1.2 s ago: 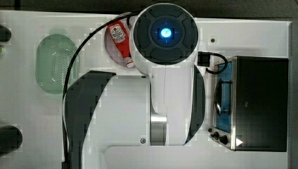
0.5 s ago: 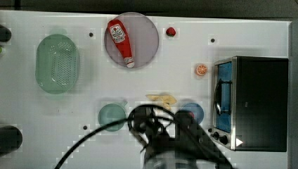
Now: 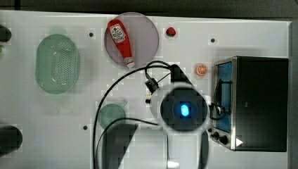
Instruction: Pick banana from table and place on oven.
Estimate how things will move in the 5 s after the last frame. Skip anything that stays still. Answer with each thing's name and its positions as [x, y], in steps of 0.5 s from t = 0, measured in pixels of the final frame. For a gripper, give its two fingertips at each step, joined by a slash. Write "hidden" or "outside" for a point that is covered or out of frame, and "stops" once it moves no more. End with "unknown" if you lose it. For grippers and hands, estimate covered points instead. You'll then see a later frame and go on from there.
peeled yellow banana: [163, 100] [163, 100] [163, 100] [163, 101] hidden hidden hidden [223, 80] [264, 103] hidden hidden
gripper: [171, 112]/[154, 90] [169, 115]/[157, 98] [171, 107]/[159, 91] [166, 114]/[158, 102] [164, 106]/[160, 100] [168, 100]/[163, 93] [177, 90]/[170, 81] [225, 93]/[218, 82] [268, 115]/[262, 106] [269, 120]/[263, 112] [270, 119]/[256, 102]

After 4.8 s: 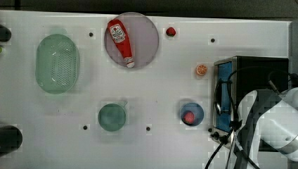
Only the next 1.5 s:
gripper: [271, 115]/[261, 103] [271, 120]/[254, 100] [246, 99]/[225, 79] [151, 117]/[123, 93]

